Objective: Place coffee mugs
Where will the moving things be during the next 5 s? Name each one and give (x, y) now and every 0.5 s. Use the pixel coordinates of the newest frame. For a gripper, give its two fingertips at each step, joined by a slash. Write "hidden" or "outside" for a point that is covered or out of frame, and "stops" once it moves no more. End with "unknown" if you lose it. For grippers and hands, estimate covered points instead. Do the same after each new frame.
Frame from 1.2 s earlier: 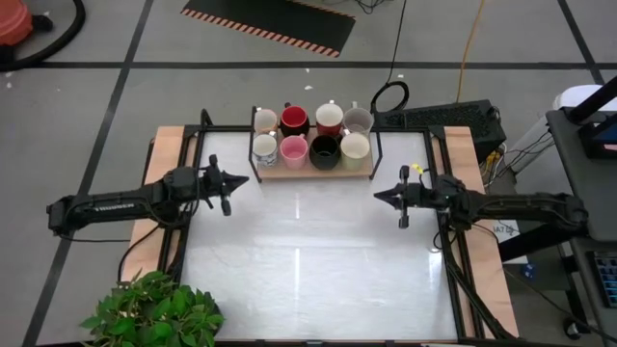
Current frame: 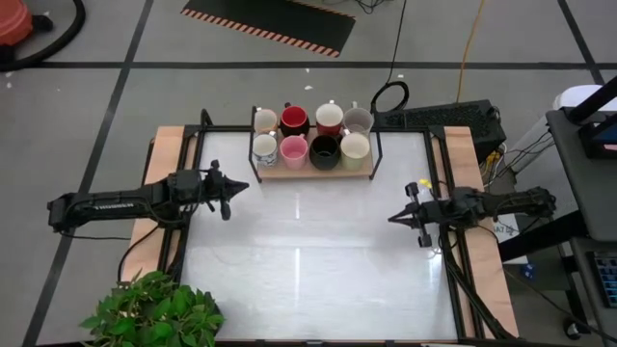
robot's left gripper: (249, 186)/(249, 186) (250, 186)/(250, 186) (249, 186)/(249, 186) (244, 186)/(244, 186) (242, 188)/(242, 188) (242, 209)/(242, 209) (243, 203)/(243, 203) stops
robot's right gripper: (390, 221)/(390, 221) (388, 217)/(388, 217) (386, 209)/(386, 209) stops

